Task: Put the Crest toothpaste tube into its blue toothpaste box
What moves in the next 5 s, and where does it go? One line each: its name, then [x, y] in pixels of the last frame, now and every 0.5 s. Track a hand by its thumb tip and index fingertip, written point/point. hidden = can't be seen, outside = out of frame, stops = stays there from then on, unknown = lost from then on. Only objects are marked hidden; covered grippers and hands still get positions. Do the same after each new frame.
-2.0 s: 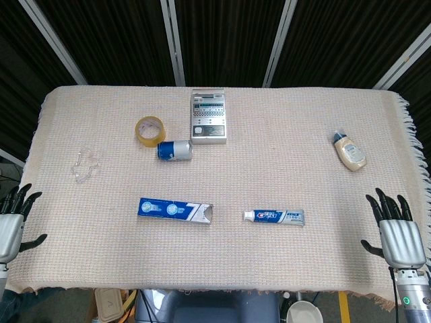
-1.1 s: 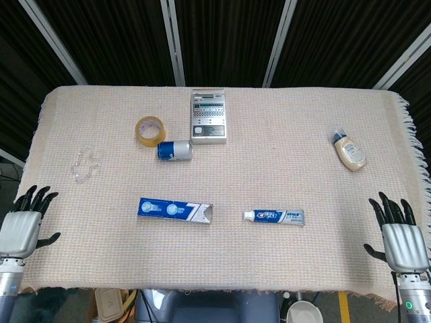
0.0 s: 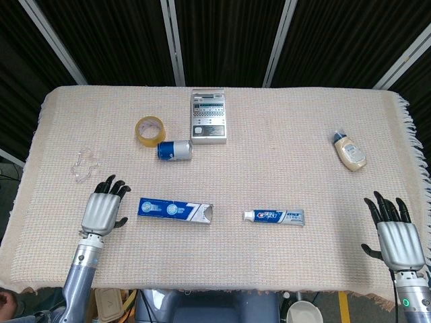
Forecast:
blue toothpaste box: [175, 211] [175, 211] [175, 211] [175, 211] [175, 211] [175, 210] [174, 206] [161, 193] [149, 187] [143, 185] [144, 185]
left robot hand: [127, 219]/[130, 190] [143, 220]/[150, 190] [164, 219]/[170, 190] [163, 220]/[169, 193] [161, 221]/[166, 195] [161, 217]/[165, 197] [162, 213]/[165, 194] [148, 202]/[151, 181] [136, 197]/[138, 175] [131, 195]/[134, 173] [132, 195]/[135, 172]
right robot hand: [362, 245]/[365, 199] [363, 245]/[366, 199] [366, 245]/[370, 199] [368, 245]/[373, 199] [368, 246]/[372, 199] [368, 246]/[371, 200] [367, 246]/[370, 200] [336, 247]/[333, 201] [285, 240]/[276, 203] [272, 233]/[263, 201] [279, 231]/[272, 203]

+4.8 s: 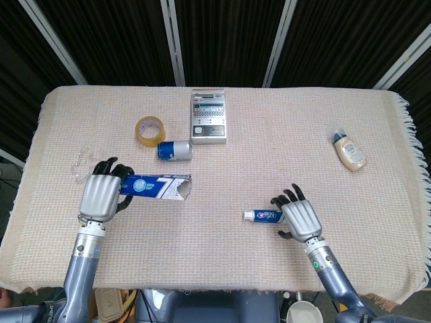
blue toothpaste box: [143, 186] [145, 183] [143, 185] [144, 187] [150, 188] [156, 189] [156, 189] [154, 193] [154, 196] [159, 199] [168, 203]
Crest toothpaste tube: [274, 217] [274, 217] [274, 217] [274, 217] [276, 213] [277, 207] [280, 203] [286, 186] [288, 177] [265, 196] [253, 211]
left robot hand: [131, 196]/[134, 174] [133, 193]/[135, 170] [131, 195]/[133, 173] [132, 197]/[134, 176] [140, 199]/[141, 178] [149, 202]/[148, 181] [151, 203]/[147, 183] [148, 207]/[145, 187] [149, 211]/[146, 192] [153, 213]/[150, 194] [160, 215]/[159, 195]
right robot hand: [279, 232]/[271, 202] [279, 230]/[273, 204] [283, 227]/[279, 204] [288, 226]/[285, 204] [290, 225]/[289, 206] [290, 222]/[291, 207] [289, 214]/[291, 201] [296, 201]/[299, 186] [300, 194]/[303, 178] [285, 215]/[281, 199] [269, 226]/[263, 212]

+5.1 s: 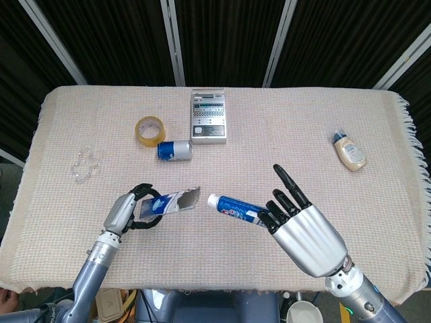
blue toothpaste box: [170, 204] [175, 208] [179, 211] [182, 214] [186, 219] [189, 221] [188, 215] [187, 213] [182, 212] [182, 218] [172, 229]
Crest toothpaste tube: [251, 214] [239, 218] [234, 221] [228, 224] [220, 227] [214, 226] [211, 220] [210, 215] [205, 212] [206, 219] [189, 229]
left robot hand: [162, 215]/[160, 196] [167, 219]/[166, 200] [170, 221]/[170, 201] [171, 223]/[173, 203] [172, 226]/[177, 205] [176, 227]/[181, 206] [174, 224]/[179, 201] [173, 222]/[176, 199] [167, 221]/[170, 198] [165, 227]/[169, 202] [155, 240]/[166, 209]
right robot hand: [265, 228]/[260, 215] [251, 231]/[245, 219] [245, 234]/[238, 221] [234, 237]/[227, 225] [224, 240]/[217, 229] [217, 241]/[210, 231] [217, 238]/[210, 227] [219, 235]/[211, 224] [261, 207]/[242, 177] [302, 188]/[290, 151] [306, 190]/[298, 156]

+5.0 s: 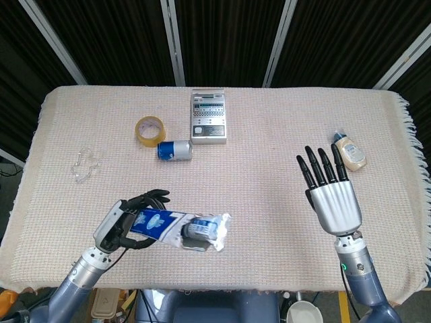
blue toothpaste box: [172, 229] [117, 230] [88, 238] [83, 217] [102, 205] [135, 206] [158, 202] [172, 217] [174, 217] [166, 209] [169, 211]
Crest toothpaste tube: [189, 229] [113, 229] [68, 240] [62, 211] [93, 197] [136, 203] hidden hidden hidden hidden hidden
left robot hand: [155, 240]/[166, 209] [122, 243]/[137, 219] [103, 247]/[121, 228] [93, 233]/[114, 214] [104, 226]/[122, 204] [127, 226]/[132, 198] [145, 217]/[141, 196] [160, 229]/[157, 210] [162, 228]/[160, 209] [154, 221]/[152, 201] [157, 222]/[157, 201]
right robot hand: [306, 190]/[298, 156] [309, 193]/[301, 159] [311, 195]/[304, 162] [311, 196]/[305, 164] [312, 198]/[307, 166] [315, 199]/[310, 167] [319, 201]/[315, 170] [321, 202]/[317, 171] [323, 204]/[320, 173] [322, 205]/[319, 175] [323, 207]/[321, 177]

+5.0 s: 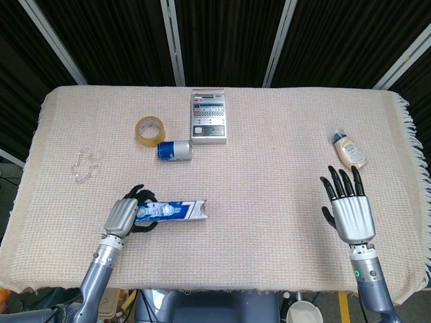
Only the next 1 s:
left robot hand: [157, 222]/[157, 201] [150, 226]/[152, 192] [101, 218]/[100, 187]
right robot hand: [323, 207]/[321, 177] [323, 207]/[321, 177] [328, 214]/[329, 184]

